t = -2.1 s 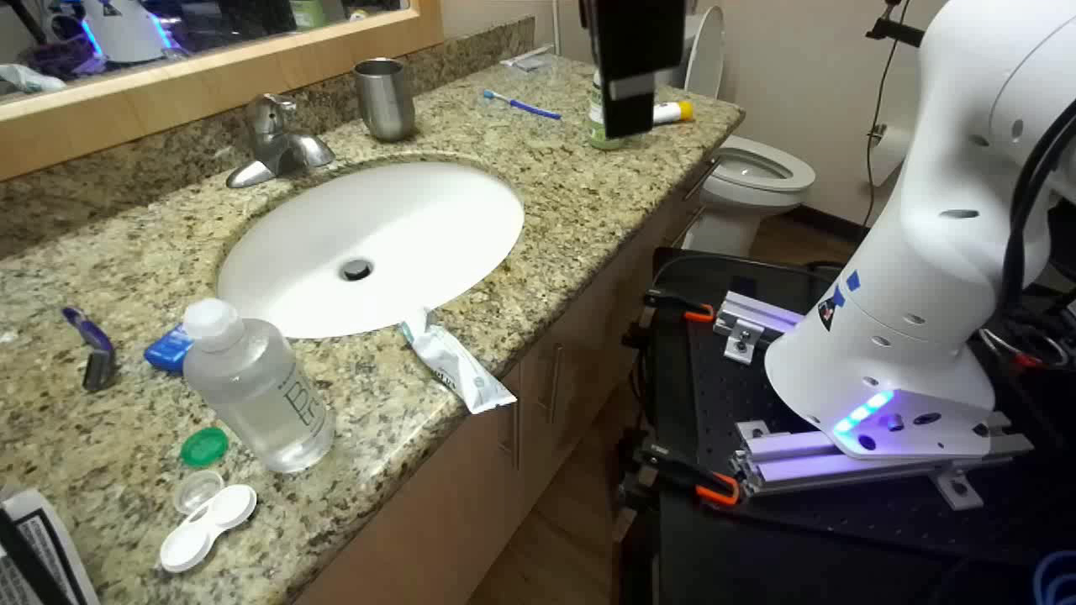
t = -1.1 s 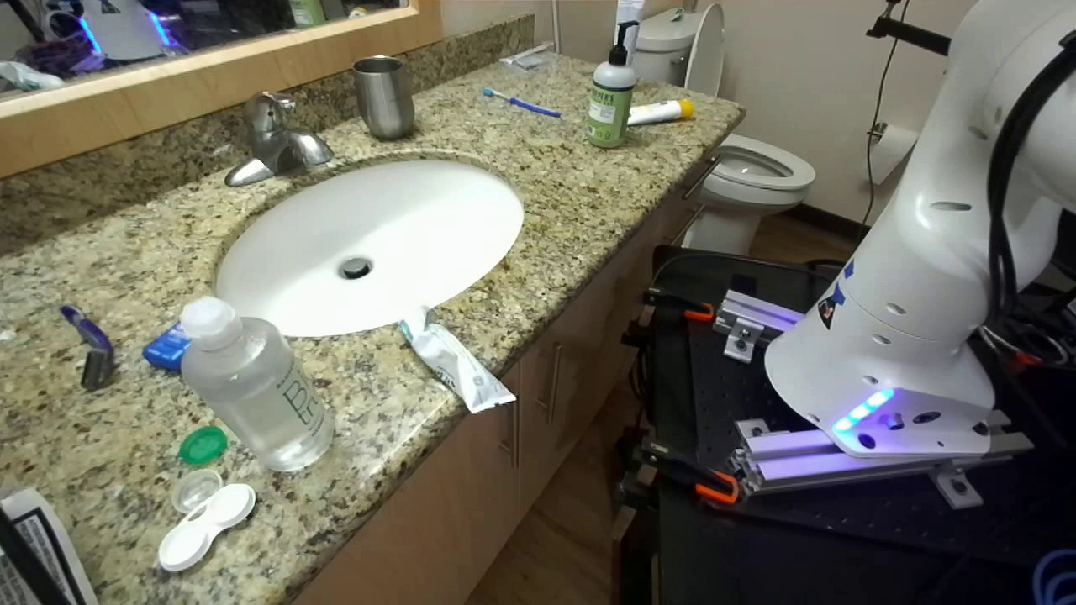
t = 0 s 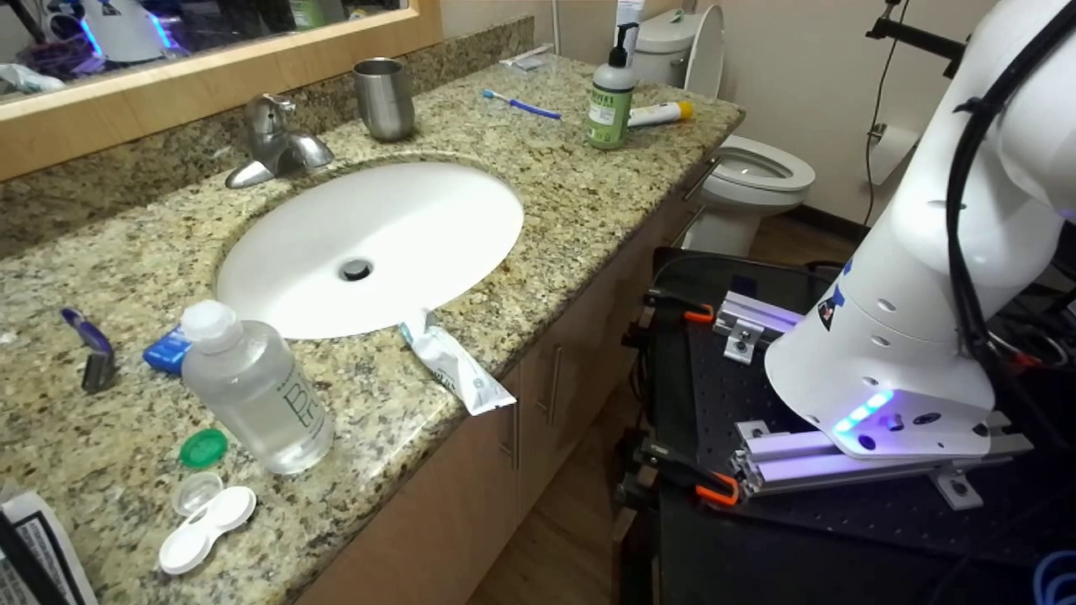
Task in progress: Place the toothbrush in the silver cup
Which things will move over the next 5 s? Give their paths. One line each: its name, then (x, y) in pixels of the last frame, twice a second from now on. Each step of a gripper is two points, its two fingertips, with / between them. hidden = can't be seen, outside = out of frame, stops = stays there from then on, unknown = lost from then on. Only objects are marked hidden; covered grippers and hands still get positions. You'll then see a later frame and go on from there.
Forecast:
gripper: outside outside outside/(516, 17) (537, 25)/(504, 47) (546, 42)/(525, 64) (541, 56)/(520, 77) (550, 65)/(526, 82) (531, 67)/(507, 83) (530, 70)/(506, 86) (519, 88)/(495, 106) (517, 97)/(501, 106)

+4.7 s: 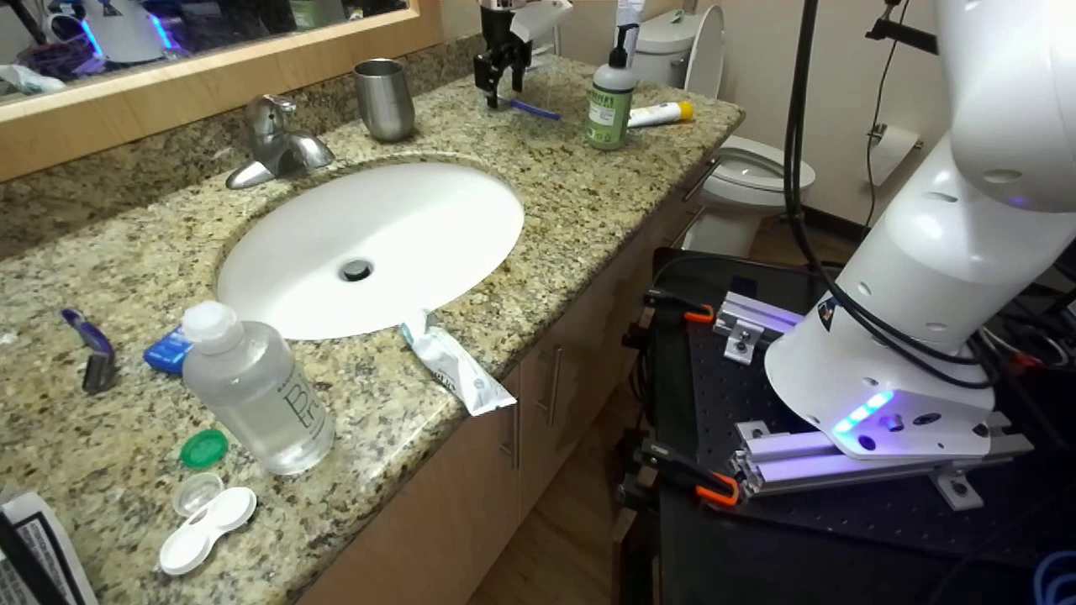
blue toothbrush: (521, 104) (511, 92) (501, 79) (486, 62) (460, 36) (434, 10) (408, 5) (382, 2) (380, 19) (357, 14) (337, 14)
gripper: (516, 90)/(494, 105) (520, 100)/(511, 104) (509, 85)/(506, 87) (475, 48)/(472, 50) (431, 1)/(429, 4) outside outside outside outside outside outside

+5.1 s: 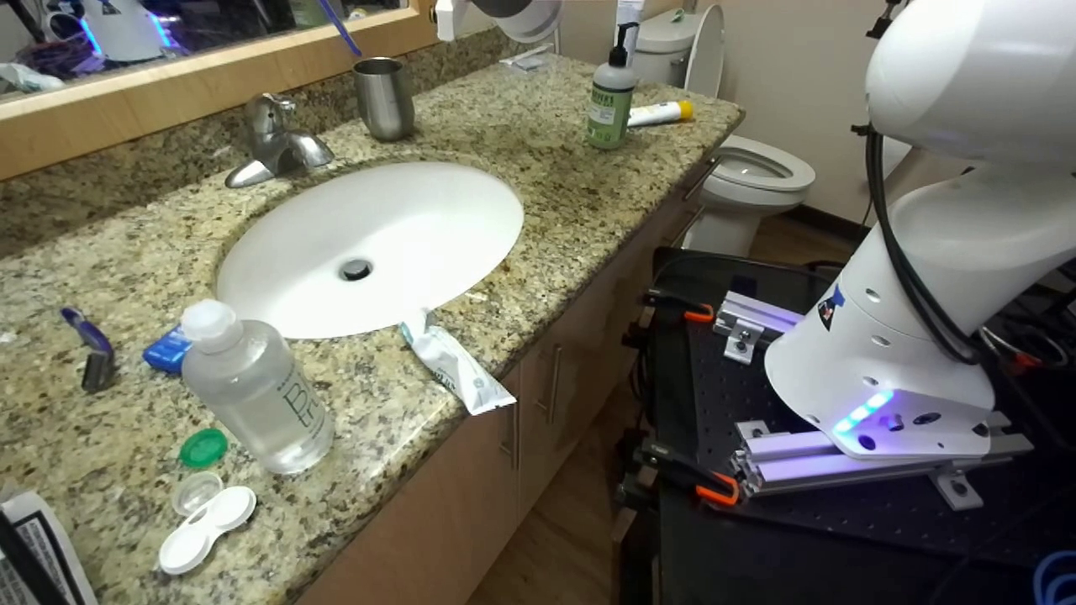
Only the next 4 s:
blue toothbrush: (333, 15) (348, 15) (353, 17) (356, 21) (360, 25) (365, 29) (376, 51) (358, 65) (355, 66)
gripper: outside outside outside outside outside outside (363, 12)/(360, 14) (373, 22)/(358, 33) (412, 7)/(389, 26)

